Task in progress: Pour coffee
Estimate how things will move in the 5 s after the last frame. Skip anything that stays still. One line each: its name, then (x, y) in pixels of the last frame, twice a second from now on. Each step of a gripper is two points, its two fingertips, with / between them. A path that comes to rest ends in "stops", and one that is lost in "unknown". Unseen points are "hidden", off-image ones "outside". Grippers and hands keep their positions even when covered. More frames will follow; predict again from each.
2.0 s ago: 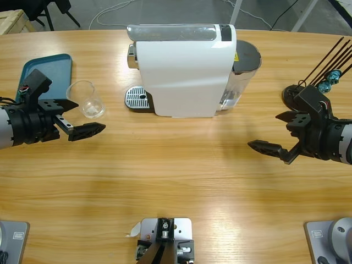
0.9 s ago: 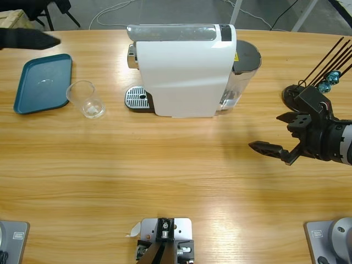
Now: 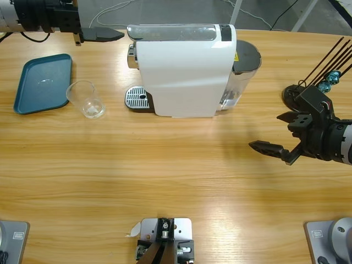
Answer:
silver coffee machine lever: (172, 32) (172, 32) (172, 32) (192, 23) (213, 13) stops
left gripper: (125, 35)/(110, 0) (131, 32)/(121, 0) (132, 32)/(131, 6) outside outside outside outside (18, 102)/(0, 88) (21, 102)/(0, 88) stops
right gripper: (249, 144)/(277, 117) (249, 144)/(277, 117) (250, 143)/(276, 118) (250, 142)/(275, 118) (250, 142)/(274, 119) (285, 117)/(304, 98) (319, 92)/(334, 77) (334, 77)/(351, 65) (323, 76)/(347, 66) (323, 76)/(344, 66) (326, 76)/(339, 65)

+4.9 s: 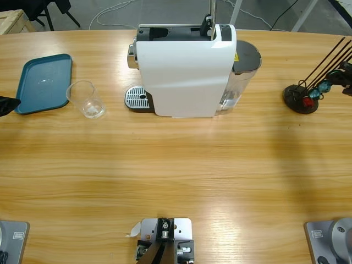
blue coffee capsule: (334, 76) hidden hidden (304, 62) (194, 79) (143, 58) (144, 20) (148, 16) (150, 20) (151, 25) (151, 27)
left gripper: (21, 101)/(0, 88) (21, 101)/(0, 88) (21, 101)/(0, 87) (19, 101)/(0, 87) (16, 101)/(0, 87) (9, 99)/(0, 86) stops
right gripper: (326, 76)/(339, 65) outside outside (301, 75)/(310, 57) (194, 92)/(195, 69) (148, 68)/(145, 48) (149, 29)/(146, 17) (153, 25)/(150, 15) (154, 31)/(152, 20) (155, 36)/(153, 25) (156, 39)/(154, 25)

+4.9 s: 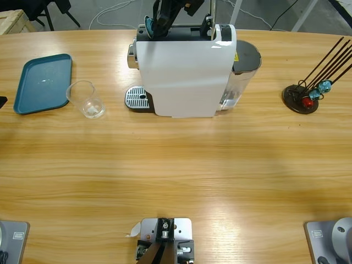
silver coffee machine lever: (213, 13) (213, 13) (213, 13) (213, 13) (209, 13) (201, 14) (189, 22) (177, 29) (172, 32) stops
left gripper: (8, 98)/(0, 86) (7, 98)/(0, 86) (7, 98)/(0, 85) (7, 98)/(0, 85) (10, 99)/(0, 86) (14, 100)/(0, 87) (16, 101)/(0, 88) (19, 102)/(0, 89) (35, 102)/(13, 90) (60, 101)/(34, 91) (85, 101)/(54, 92)
right gripper: (156, 37)/(153, 26) (156, 43)/(158, 19) (152, 19)/(156, 7) outside outside outside outside (114, 26)/(132, 5) (147, 50)/(168, 25) (201, 89)/(227, 56) (255, 129)/(287, 88)

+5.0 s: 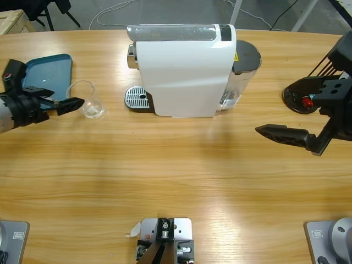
clear glass cup: (86, 100) (88, 100) (90, 100) (103, 93) (122, 84) (127, 87) (128, 90) stops
left gripper: (85, 101)/(54, 92) (95, 99)/(68, 91) (105, 97)/(81, 89) (121, 90)/(99, 82) (140, 82)/(120, 74) (145, 90)/(125, 79) (144, 98)/(123, 85) (131, 105)/(108, 89) (101, 107)/(76, 90) (70, 109)/(43, 91) (57, 113)/(28, 95)
right gripper: (255, 129)/(287, 88) (260, 130)/(292, 90) (265, 130)/(297, 92) (271, 130)/(304, 92) (280, 128)/(314, 91) (283, 129)/(317, 92) (284, 131)/(317, 95) (283, 126)/(314, 91) (279, 85)/(303, 57) (275, 45)/(292, 23) (269, 7)/(277, 1)

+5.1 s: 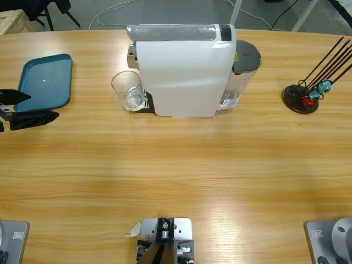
left gripper: (59, 114)/(31, 97) (60, 114)/(31, 97) (61, 115)/(32, 97) (62, 116)/(32, 98) (62, 116)/(33, 98) (62, 116)/(34, 99) (63, 117)/(35, 99) (64, 117)/(36, 100) stops
right gripper: (267, 1)/(272, 0) (233, 15)/(233, 2) (222, 27)/(216, 0) (225, 26)/(218, 3) (229, 26)/(221, 5) (227, 27)/(219, 7) (226, 28)/(218, 7) outside outside (228, 15)/(225, 0) (226, 13)/(224, 0)

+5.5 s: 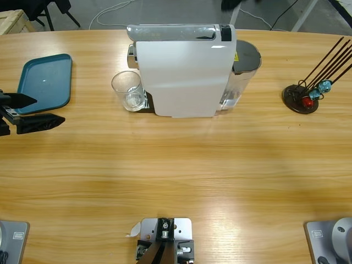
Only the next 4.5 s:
left gripper: (65, 119)/(37, 101) (66, 119)/(38, 102) (67, 120)/(39, 102) (68, 120)/(40, 103) (70, 114)/(42, 96) (74, 117)/(47, 97) (76, 112)/(47, 92) (77, 106)/(48, 88) (81, 104)/(50, 86) (86, 108)/(57, 89)
right gripper: (223, 10)/(222, 0) (219, 13)/(218, 0) (218, 16)/(217, 0) (221, 10)/(221, 0) (289, 56)/(331, 25) (274, 128)/(304, 94) (272, 131)/(301, 99) (270, 134)/(299, 103) (268, 138)/(297, 107) (268, 138)/(297, 107)

